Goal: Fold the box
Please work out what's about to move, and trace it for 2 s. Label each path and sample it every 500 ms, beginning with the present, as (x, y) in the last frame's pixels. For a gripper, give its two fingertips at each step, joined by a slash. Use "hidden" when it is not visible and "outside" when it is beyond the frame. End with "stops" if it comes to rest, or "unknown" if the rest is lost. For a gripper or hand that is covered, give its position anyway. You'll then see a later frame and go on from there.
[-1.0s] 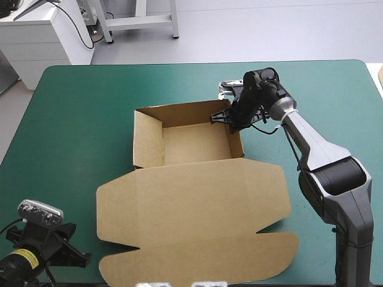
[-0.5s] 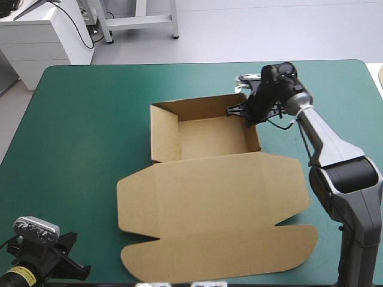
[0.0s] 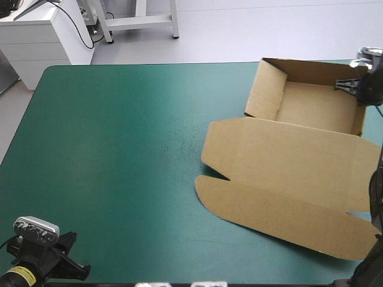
brown cardboard box: (302, 159) (331, 167) (330, 169) (334, 168) (334, 168)
right gripper: (360, 105)/(365, 105) outside outside outside (340, 173)/(381, 175)

